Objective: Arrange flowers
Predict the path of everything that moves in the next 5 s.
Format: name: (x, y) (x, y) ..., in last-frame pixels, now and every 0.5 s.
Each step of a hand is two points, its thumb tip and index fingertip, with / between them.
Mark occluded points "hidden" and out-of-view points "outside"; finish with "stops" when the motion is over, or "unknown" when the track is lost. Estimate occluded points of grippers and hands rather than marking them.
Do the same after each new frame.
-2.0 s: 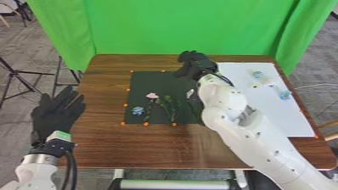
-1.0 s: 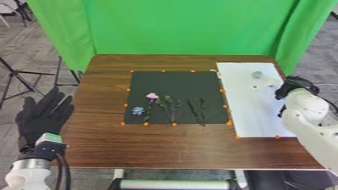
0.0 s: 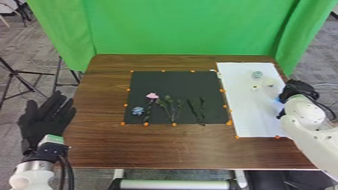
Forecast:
light blue flower with yellow centre: (283, 98) (250, 80) (202, 81) (167, 94) (166, 96) stops
left hand: (31, 101)/(58, 92) (30, 102)/(57, 92) (32, 100)/(59, 91) (37, 98)/(64, 90) (38, 97)/(65, 89) (37, 97)/(64, 89) (36, 98)/(62, 90) (34, 99)/(61, 90) (33, 100)/(60, 90) (35, 100)/(62, 91) (36, 100)/(63, 91)
right hand: (281, 101)/(280, 96) (250, 83)/(250, 75) (203, 83)/(201, 74) (171, 96)/(166, 88) (168, 98)/(164, 89) (182, 93)/(180, 84) (207, 85)/(208, 73) (231, 76)/(236, 63) (252, 84)/(253, 75) (253, 94)/(252, 86) (252, 95)/(251, 86)

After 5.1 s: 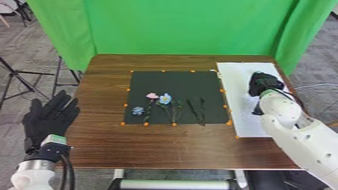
small white flower with dark centre: hidden (195, 80) (189, 85) (182, 91) (175, 98) (175, 99) stops
left hand: (36, 100)/(63, 91) (36, 100)/(64, 92) (36, 99)/(64, 91) (36, 97)/(63, 89) (36, 96)/(63, 88) (34, 97)/(61, 88) (31, 98)/(59, 89) (29, 99)/(57, 90) (28, 100)/(56, 90) (30, 101)/(59, 91) (32, 100)/(60, 91)
right hand: (252, 94)/(251, 86) (207, 84)/(205, 77) (192, 87)/(190, 79) (185, 92)/(182, 85) (178, 98)/(174, 90) (208, 89)/(208, 80) (237, 80)/(243, 70) (267, 71)/(277, 60) (268, 89)/(271, 80) (269, 91)/(268, 82) (262, 91)/(262, 81)

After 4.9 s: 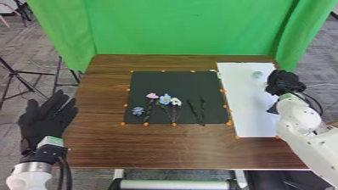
large ruffled white flower: (270, 83) (239, 88) (207, 93) (195, 97) (196, 100) stops
right hand: (268, 90)/(269, 81) (238, 94)/(237, 83) (209, 97)/(205, 86) (198, 100)/(193, 89) (201, 103)/(195, 90) (206, 100)/(200, 83) (222, 83)/(225, 67) (240, 78)/(247, 66) (249, 80)/(252, 69) (256, 83)/(256, 72) (254, 85)/(253, 74)

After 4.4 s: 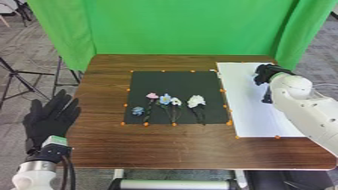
round pale teal flower: (257, 74) hidden hidden (238, 81) (224, 94) (211, 106) (207, 113) stops
left hand: (36, 100)/(63, 91) (38, 100)/(65, 91) (40, 100)/(67, 90) (38, 100)/(66, 90) (37, 100)/(64, 91) (37, 100)/(63, 91) (36, 100)/(62, 90) (31, 99)/(57, 89) (23, 96)/(50, 87) (20, 96)/(48, 85) (22, 94)/(48, 83)
right hand: (257, 82)/(257, 71) (255, 84)/(254, 74) (253, 86)/(251, 77) (245, 85)/(243, 76) (226, 97)/(224, 88) (214, 108)/(212, 99) (214, 111)/(209, 100) (217, 98)/(218, 84) (234, 74)/(230, 57) (232, 73)/(244, 50) (232, 77)/(242, 53)

